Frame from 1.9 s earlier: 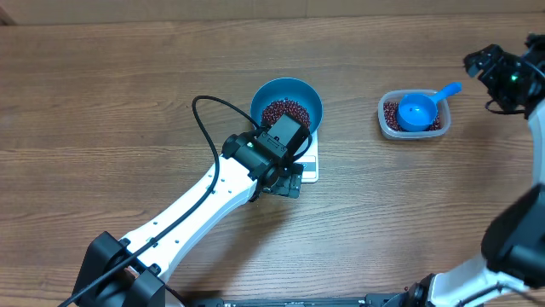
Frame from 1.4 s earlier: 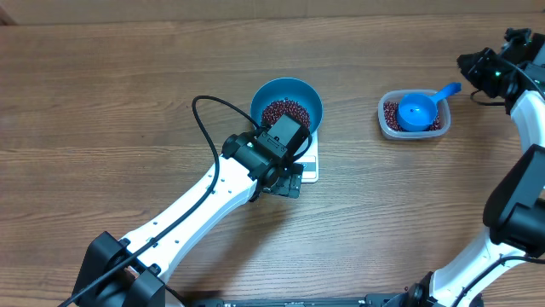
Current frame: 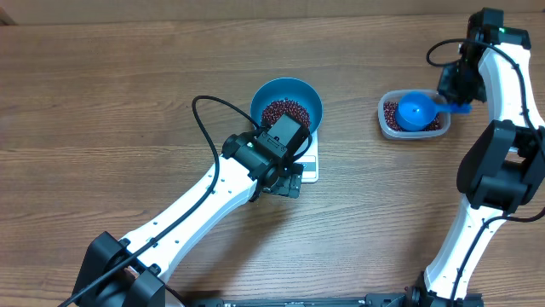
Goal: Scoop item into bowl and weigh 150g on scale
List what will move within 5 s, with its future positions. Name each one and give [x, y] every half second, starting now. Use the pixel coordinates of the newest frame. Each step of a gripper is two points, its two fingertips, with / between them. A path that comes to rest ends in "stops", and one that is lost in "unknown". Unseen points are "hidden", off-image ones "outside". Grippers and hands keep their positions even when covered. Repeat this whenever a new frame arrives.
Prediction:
robot's right gripper: [452, 101]/[454, 101] [453, 122]/[460, 124] [481, 119]/[490, 127] [483, 127]/[489, 142] [459, 125]/[463, 139] [443, 120]/[446, 128] [443, 124]/[444, 134] [448, 118]/[449, 127] [438, 108]/[439, 115] [437, 111]/[438, 114] [444, 109]/[444, 109]

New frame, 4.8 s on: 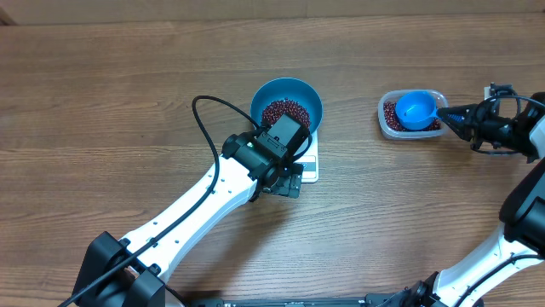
blue measuring scoop: [420, 110] [421, 106] [422, 101] [434, 100] [434, 106] [423, 115] [416, 115] [418, 113] [425, 111] [428, 105] [420, 88]
robot's right gripper: [438, 113]/[438, 113] [447, 92]/[447, 92] [422, 93]/[422, 93] [435, 87]/[435, 87] [422, 98]/[422, 98] [412, 107]/[412, 107] [406, 108]/[406, 108] [426, 108]/[426, 108] [441, 109]/[441, 109] [448, 106]/[448, 106] [446, 86]/[446, 86]

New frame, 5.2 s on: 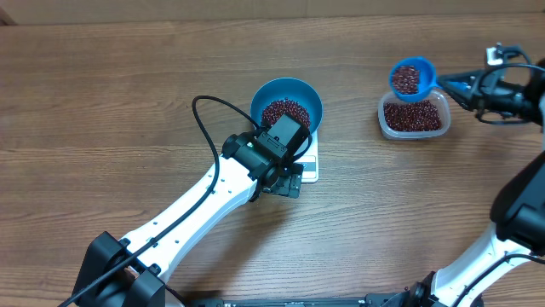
blue measuring scoop: [416, 79] [369, 75] [322, 71] [299, 79] [296, 70] [300, 67] [300, 67] [300, 67] [300, 68] [304, 73] [307, 78]
robot's right gripper: [433, 81]/[433, 81] [377, 62]/[377, 62] [331, 67]/[331, 67] [305, 76]/[305, 76] [306, 66]/[306, 66] stops

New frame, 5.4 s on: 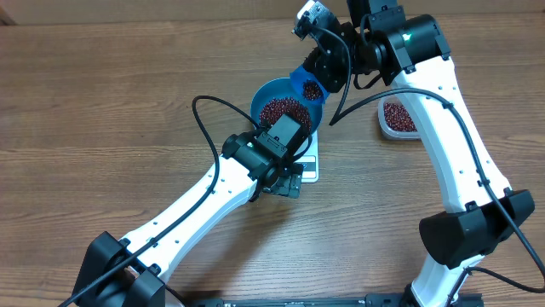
blue measuring scoop: [310, 82] [308, 78] [306, 75] [303, 74] stops
robot's right gripper: [308, 66]/[308, 66] [306, 60]/[306, 60] [305, 56]/[305, 56] [301, 58]/[301, 58] [299, 57]/[299, 57] stops

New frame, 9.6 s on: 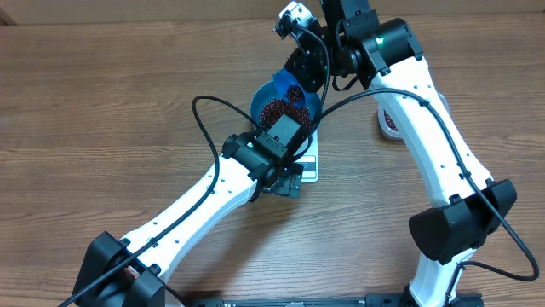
blue measuring scoop: [292, 84] [292, 84] [293, 81] [295, 78] [296, 75] [357, 77] [406, 83] [421, 101] [413, 109] [415, 111] [418, 112]
robot's right gripper: [290, 67]/[290, 67] [290, 67]/[290, 67] [289, 65]/[289, 65] [289, 65]/[289, 65] [298, 53]/[298, 53] [359, 40]/[359, 40] [436, 63]/[436, 63] [439, 79]/[439, 79] [426, 85]/[426, 85] [417, 86]/[435, 100] [414, 90]/[441, 109]

